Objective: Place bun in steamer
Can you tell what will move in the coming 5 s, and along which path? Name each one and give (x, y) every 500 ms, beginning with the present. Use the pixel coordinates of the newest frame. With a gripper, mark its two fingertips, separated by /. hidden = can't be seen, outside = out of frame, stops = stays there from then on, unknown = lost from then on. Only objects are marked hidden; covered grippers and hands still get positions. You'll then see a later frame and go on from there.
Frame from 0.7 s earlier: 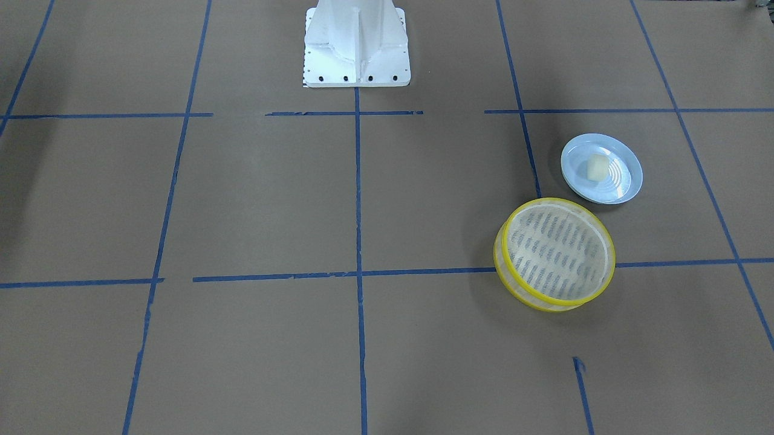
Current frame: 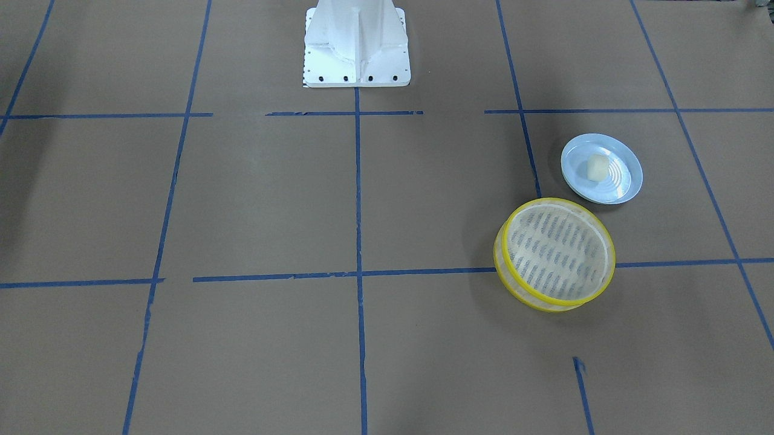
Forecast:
robot's left gripper: outside outside (748, 182)/(706, 176) (657, 179)/(619, 175) (615, 168)/(579, 162) (605, 164)/(570, 159) (613, 169)/(579, 166) (616, 174)/(583, 171) (612, 174)/(585, 172) (603, 173)/(592, 172) (602, 171)/(593, 170)

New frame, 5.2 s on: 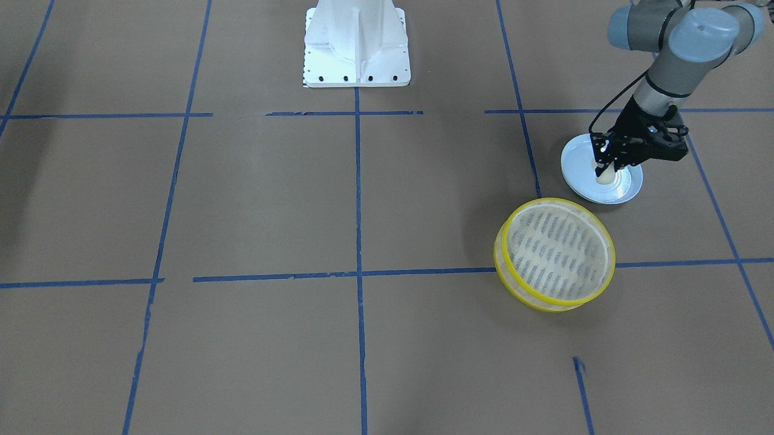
white bun: (606, 173) (585, 212) (568, 239) (558, 238) (548, 237) stops
robot's left gripper: (607, 176)/(598, 175) (595, 219)/(586, 218) (564, 241)/(554, 241) (550, 241)/(540, 242) (554, 241)/(534, 242) (586, 245)/(548, 246) (702, 244)/(660, 238) outside outside outside outside

